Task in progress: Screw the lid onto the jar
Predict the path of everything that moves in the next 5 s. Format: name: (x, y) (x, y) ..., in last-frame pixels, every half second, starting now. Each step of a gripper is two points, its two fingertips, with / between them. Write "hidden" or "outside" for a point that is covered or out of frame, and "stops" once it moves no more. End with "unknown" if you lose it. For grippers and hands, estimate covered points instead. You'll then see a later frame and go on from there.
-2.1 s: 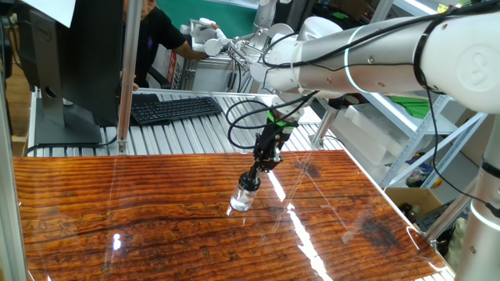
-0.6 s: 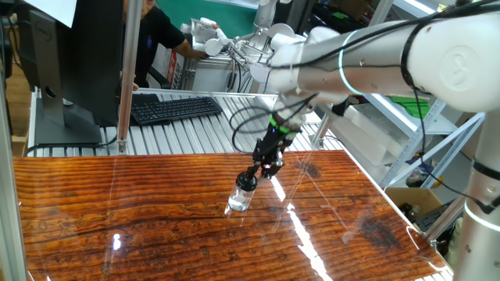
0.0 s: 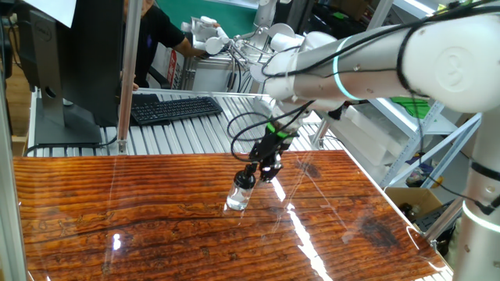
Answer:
gripper: (252, 176)/(257, 186) (250, 172)/(259, 185) (254, 162)/(268, 179) (254, 159)/(271, 176) (249, 159)/(271, 173) (245, 163)/(263, 170) (244, 167)/(254, 169) (241, 168)/(254, 170) stops

